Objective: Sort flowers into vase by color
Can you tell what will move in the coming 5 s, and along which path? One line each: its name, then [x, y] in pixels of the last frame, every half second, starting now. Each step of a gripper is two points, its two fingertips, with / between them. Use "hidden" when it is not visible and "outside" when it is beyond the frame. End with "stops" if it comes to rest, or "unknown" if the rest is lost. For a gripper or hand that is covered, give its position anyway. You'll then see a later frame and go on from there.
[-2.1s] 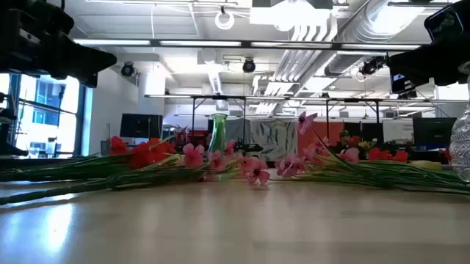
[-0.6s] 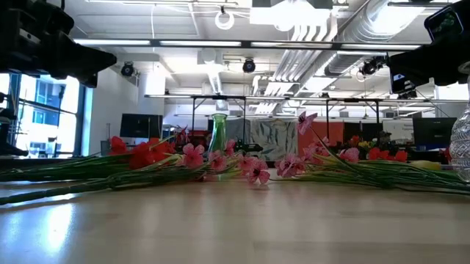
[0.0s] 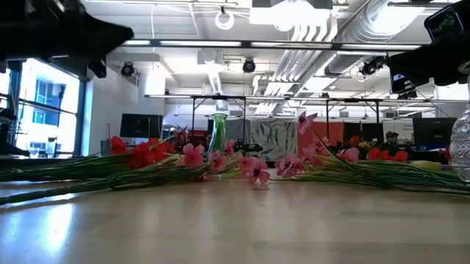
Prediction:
red flower bunch: [107, 163] [107, 163] [107, 163] [109, 152] [113, 133] [117, 114] [200, 22] [210, 40] [220, 59] [219, 69] [214, 78]
robot's left gripper: [137, 37]/[137, 35] [105, 105]/[105, 104] [15, 130]/[15, 129] [27, 164]/[29, 164] [24, 183]/[25, 183] [81, 118]/[81, 118] [201, 32]/[201, 32] [222, 34]/[222, 34] [225, 69]/[225, 69] [211, 97]/[215, 95] [187, 103]/[191, 103]

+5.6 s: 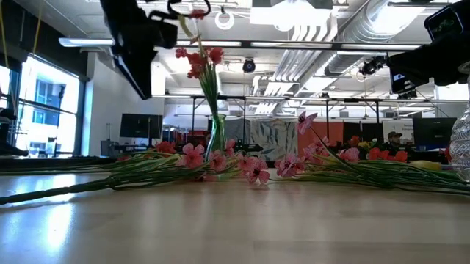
pink flower bunch: [143, 174] [143, 174] [143, 174] [157, 141] [180, 87] [203, 33] [261, 13] [285, 10] [299, 9] [312, 9] hidden
robot's left gripper: [144, 98]/[146, 97] [135, 93]/[139, 90] [129, 146]/[136, 132] [135, 189]/[142, 186] [126, 182]/[126, 182] [194, 54]/[194, 54] [265, 26]/[265, 26] [309, 21]/[309, 21] [305, 33]/[305, 33] [300, 50]/[305, 49] [257, 83]/[263, 87]
robot's right gripper: [389, 63]/[388, 64] [389, 64]/[388, 64] [389, 64]/[388, 64] [389, 64]/[388, 64] [389, 64]/[388, 64] [389, 54]/[387, 55] [381, 15]/[375, 21] [345, 7]/[333, 31] outside/[294, 12] outside outside

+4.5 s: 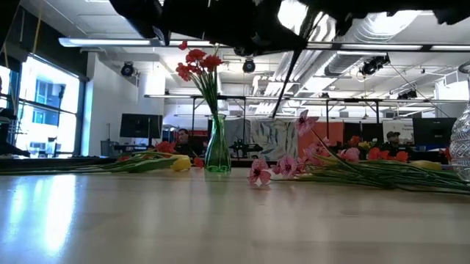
pink flower bunch: [312, 9] hidden [464, 10] [460, 14] [455, 18] hidden hidden hidden [464, 17] [463, 18] hidden
robot's left gripper: [300, 50]/[305, 49] [257, 83]/[263, 87] [238, 91]/[244, 97] [239, 91]/[245, 97] [239, 86]/[245, 92] [237, 85]/[243, 92] [212, 91]/[217, 99] [250, 74]/[254, 76] [304, 48]/[307, 47] [407, 56]/[423, 53] outside

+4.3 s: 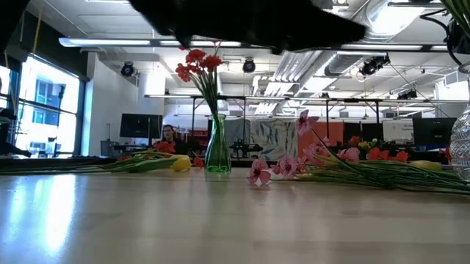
robot's left gripper: [367, 40]/[372, 38] [463, 63]/outside outside outside outside outside outside outside outside outside outside

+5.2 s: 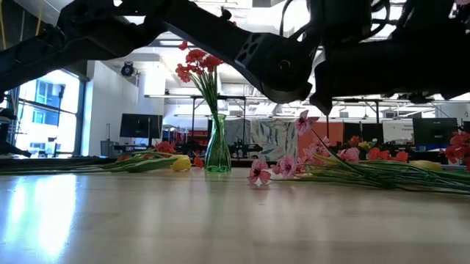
robot's left gripper: outside outside outside outside outside outside [395, 144]/[410, 149] [323, 42]/[337, 35] [318, 30]/[332, 23] stops

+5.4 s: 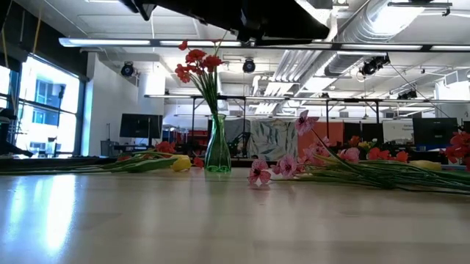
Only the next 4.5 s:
pink flower bunch: hidden hidden hidden hidden hidden hidden hidden [461, 16] [374, 9] [328, 50]
clear textured glass vase: hidden hidden hidden hidden hidden hidden hidden [459, 94] [379, 62] [312, 119]
robot's left gripper: [312, 38]/[327, 34] [312, 39]/[326, 35] [312, 39]/[326, 35] [312, 39]/[326, 35] [312, 39]/[326, 35] [285, 26]/[297, 21] [240, 42]/[247, 44] [188, 61]/[196, 62] [183, 67]/[191, 67] [183, 67]/[191, 67]
robot's right gripper: outside outside outside outside outside outside outside [460, 60]/[458, 69] [366, 42]/[367, 47] [306, 99]/[310, 102]

